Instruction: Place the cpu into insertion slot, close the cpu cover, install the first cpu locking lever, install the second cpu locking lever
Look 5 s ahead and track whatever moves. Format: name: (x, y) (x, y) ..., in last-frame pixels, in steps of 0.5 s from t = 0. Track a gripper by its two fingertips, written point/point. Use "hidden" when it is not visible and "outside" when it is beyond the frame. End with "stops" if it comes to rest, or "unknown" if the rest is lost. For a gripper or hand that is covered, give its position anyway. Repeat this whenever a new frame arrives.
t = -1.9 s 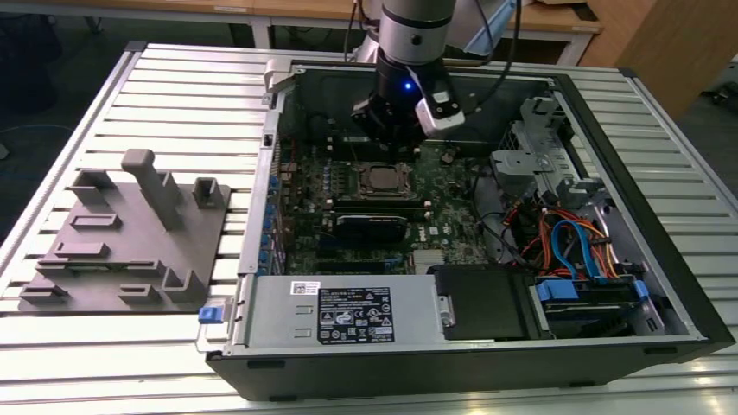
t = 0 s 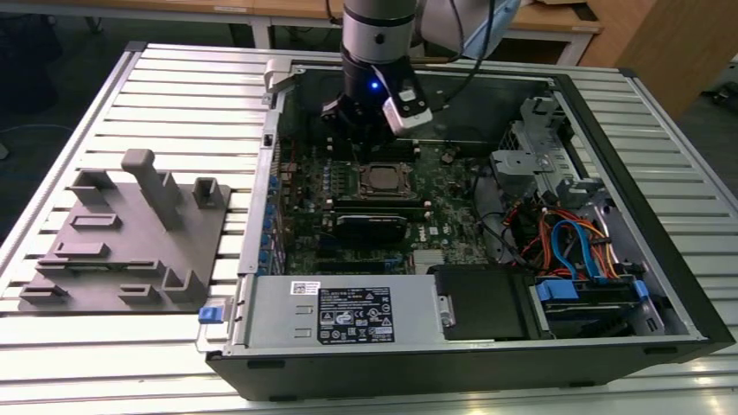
gripper: (363, 167)/(363, 167) (353, 167)/(353, 167) (348, 167)/(348, 167) (345, 167)/(345, 167) (345, 165)/(344, 165) (344, 165)/(344, 165) (344, 165)/(344, 165) (343, 161)/(343, 161) (342, 160)/(342, 160) stops

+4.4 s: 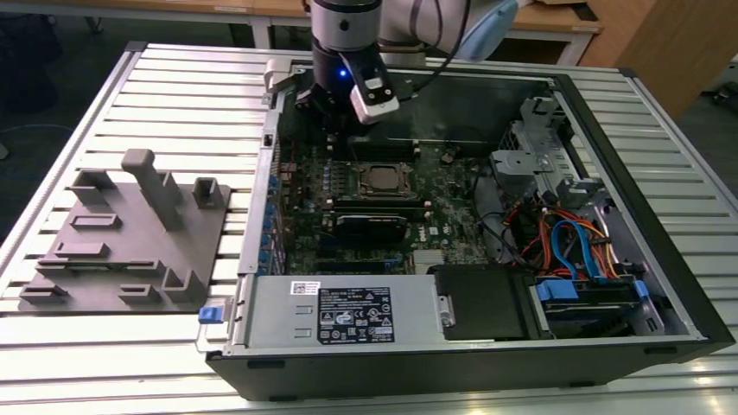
metal CPU locking lever: (352, 151) (352, 151) (352, 151) (352, 151) (352, 151) (352, 150) (355, 149) (357, 148) (359, 148) (365, 148) (377, 152)
gripper: (342, 158)/(342, 158) (341, 156)/(340, 156) (340, 151)/(339, 151) (338, 148)/(338, 148) (338, 147)/(338, 147) (342, 147)/(342, 147) (347, 147)/(347, 147) (349, 147)/(349, 147) (353, 147)/(353, 147) (357, 147)/(357, 147) (361, 147)/(360, 147)

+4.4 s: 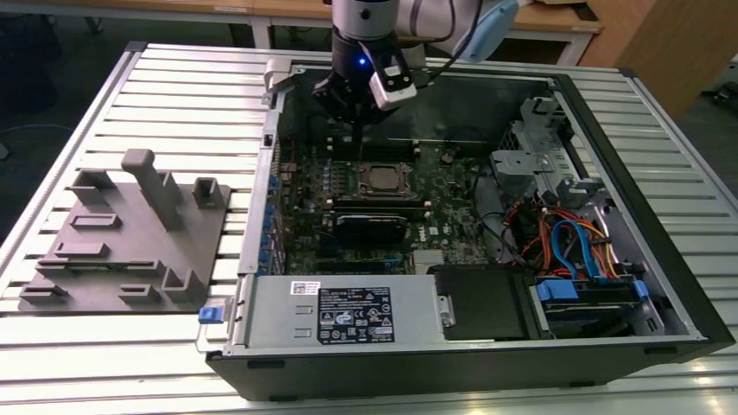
metal CPU locking lever: (362, 148) (374, 152) stops
gripper: (356, 147)/(356, 147) (360, 147)/(360, 147) (361, 147)/(361, 147) (361, 147)/(361, 147) (365, 148)/(365, 148) (366, 149)/(366, 149) stops

